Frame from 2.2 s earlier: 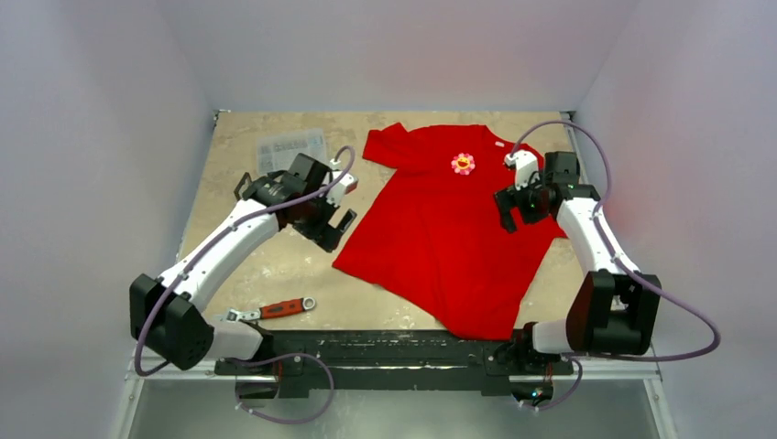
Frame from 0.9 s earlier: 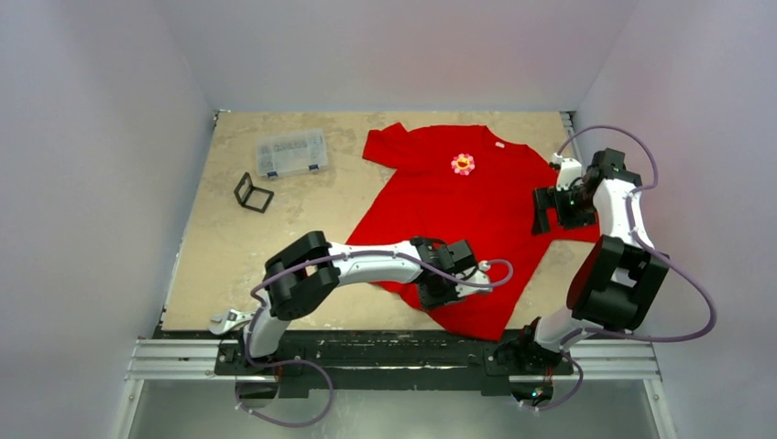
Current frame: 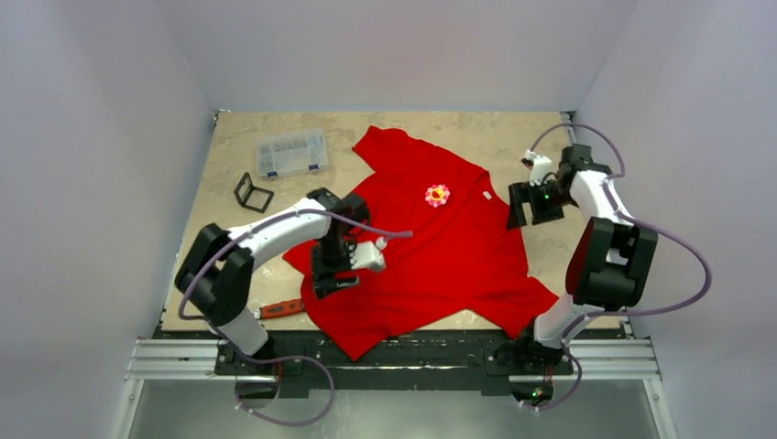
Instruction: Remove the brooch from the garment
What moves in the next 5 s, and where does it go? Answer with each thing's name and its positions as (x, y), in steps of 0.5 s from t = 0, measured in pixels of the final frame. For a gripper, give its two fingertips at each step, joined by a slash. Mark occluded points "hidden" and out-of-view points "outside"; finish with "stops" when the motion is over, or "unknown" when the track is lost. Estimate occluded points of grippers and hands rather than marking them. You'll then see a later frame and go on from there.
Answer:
pink flower brooch: (437, 195) (437, 195) (437, 195) (437, 195) (436, 195) (432, 199) (430, 205) hidden hidden (428, 218) (431, 218)
robot's left gripper: (320, 275)/(321, 299) (343, 210)/(366, 236) (349, 196)/(372, 223) (359, 184)/(380, 215) (362, 182)/(384, 212) (372, 184)/(389, 211) (419, 208)/(427, 236) (426, 223)/(430, 242) (420, 225)/(421, 227) (422, 224)/(423, 226) (423, 219)/(424, 220)
robot's right gripper: (508, 227)/(532, 222) (466, 184)/(483, 184) (456, 184)/(467, 186) (440, 189)/(449, 191) (440, 192)/(449, 194) (442, 192)/(442, 192) (437, 212)/(437, 212) (436, 221)/(436, 221) (437, 212)/(440, 226) (446, 198)/(452, 204) (449, 220)/(456, 222)

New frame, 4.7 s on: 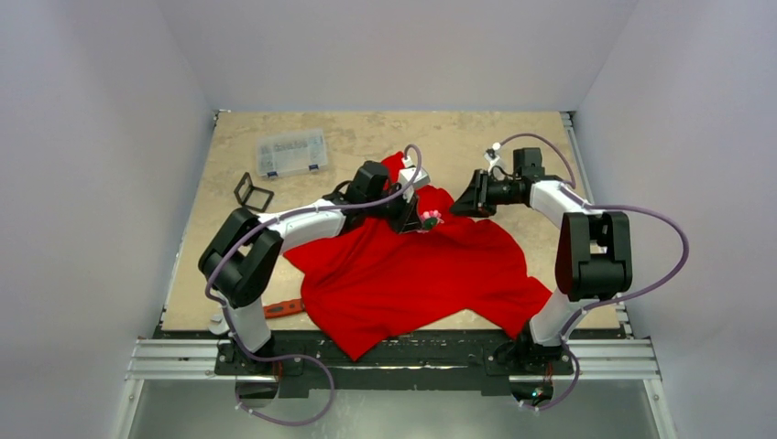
robot's left gripper: (423, 225)/(424, 226) (426, 222)/(427, 223) (430, 228)/(430, 229) (430, 226)/(431, 227) (420, 221)/(421, 223) (423, 215)/(423, 217) (423, 223)/(423, 225) (424, 230)/(424, 233) (420, 233)/(420, 235) (425, 232)/(425, 234) (418, 227)/(418, 244)
robot's right gripper: (449, 210)/(454, 213) (448, 221)/(458, 219) (453, 235)/(455, 222) (446, 234)/(447, 221) (443, 232)/(446, 221) (440, 226)/(442, 222) (443, 226)/(440, 226) (448, 222)/(448, 227) (441, 203)/(452, 209) (433, 220)/(439, 228) (437, 227)/(437, 227)

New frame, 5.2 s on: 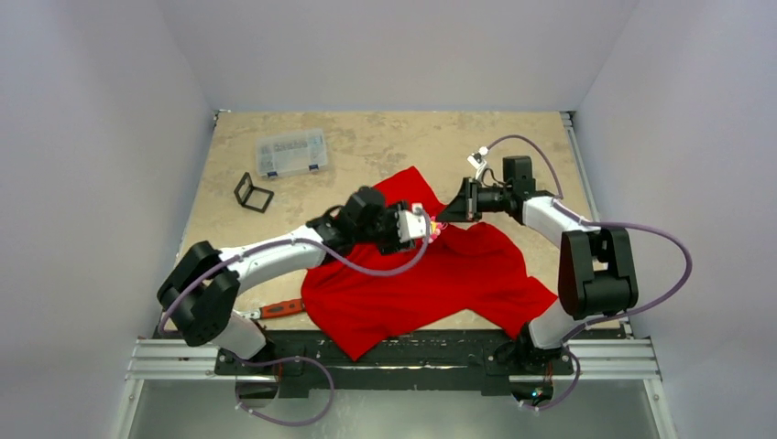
pink flower brooch: (432, 229) (435, 245) (443, 258) (450, 267) (447, 259) (444, 258) (440, 258) hidden hidden (438, 260) (438, 258)
robot's left gripper: (405, 221)/(409, 242) (400, 239)/(409, 247) (424, 239)/(433, 256) (434, 247)/(442, 268) (437, 244)/(444, 266) (437, 249)/(439, 257) (428, 251)/(429, 252) (425, 246)/(425, 248) (425, 248)/(425, 249) (427, 244)/(428, 246) (425, 239)/(428, 249)
robot's right gripper: (436, 219)/(436, 219) (443, 242)/(443, 242) (447, 252)/(447, 252) (452, 260)/(452, 260) (448, 253)/(448, 253) (447, 254)/(447, 249) (447, 249)/(459, 215) (443, 244)/(454, 226) (437, 244)/(445, 240) (439, 250)/(441, 250) (439, 249)/(439, 249)

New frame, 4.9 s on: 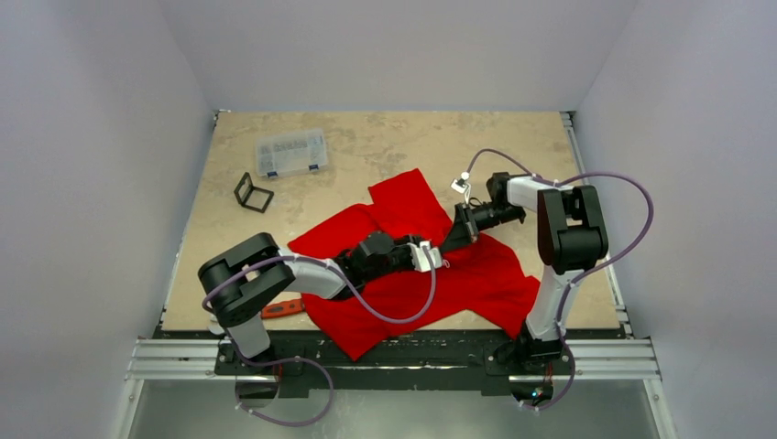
robot's left gripper: (426, 240)/(428, 248) (409, 234)/(414, 250) (420, 237)/(422, 241) (423, 249)/(425, 253) (420, 257)/(422, 260) (427, 261)/(429, 266) (427, 254)/(430, 265) (430, 255)/(431, 263) (430, 260)/(430, 262) stops

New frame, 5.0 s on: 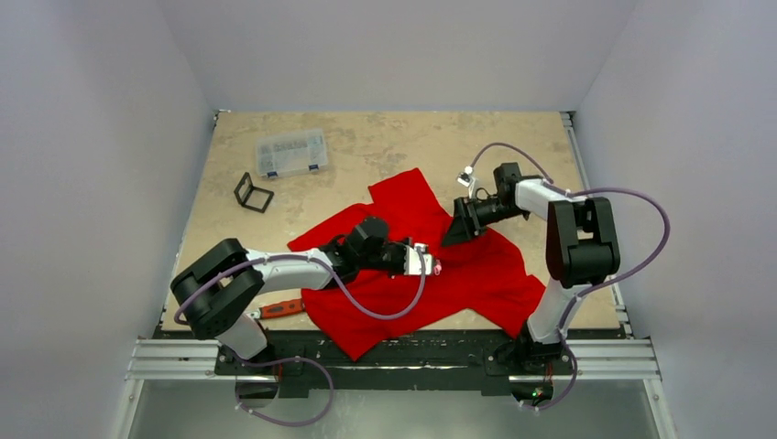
pink flower brooch: (432, 266) (430, 270) (427, 273) (425, 269) (422, 260) (422, 253) (423, 250) (419, 237) (417, 235) (415, 227) (414, 221)
robot's left gripper: (426, 260)/(426, 262) (419, 274)/(419, 275) (421, 270)/(420, 271) (419, 264)/(418, 265) (409, 246)/(407, 260) (388, 231)/(393, 237) (380, 223)/(388, 231) (394, 233)/(396, 240) (401, 227)/(407, 238) (400, 232)/(408, 234) (407, 222)/(412, 221)
robot's right gripper: (441, 244)/(450, 241) (434, 251)/(434, 245) (425, 261)/(422, 258) (422, 259)/(422, 259) (420, 250)/(420, 250) (420, 242)/(419, 242) (423, 237)/(423, 237) (419, 229)/(419, 229) (417, 227)/(417, 227) (416, 215)/(416, 215) (417, 212)/(417, 212)

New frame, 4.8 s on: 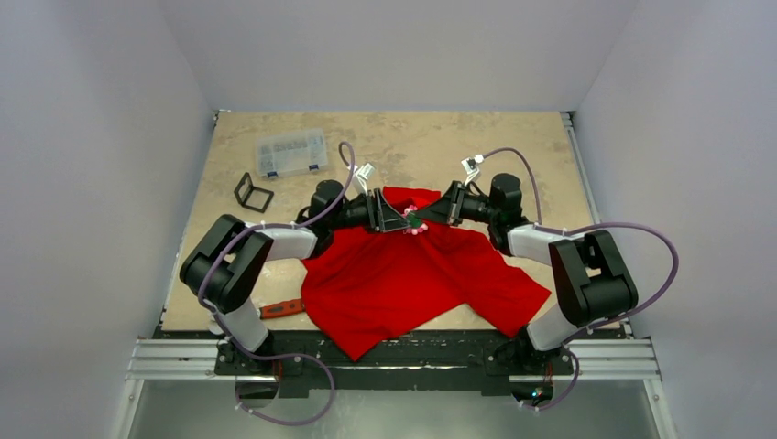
robot's right gripper: (417, 212)/(417, 212) (417, 212)/(417, 212) (416, 211)/(418, 212) (430, 204)/(438, 203) (420, 218)/(423, 210) (422, 235)/(422, 232) (424, 248)/(422, 244) (431, 212)/(434, 198) (413, 227)/(413, 216) (410, 230)/(410, 226) (409, 229)/(409, 229)

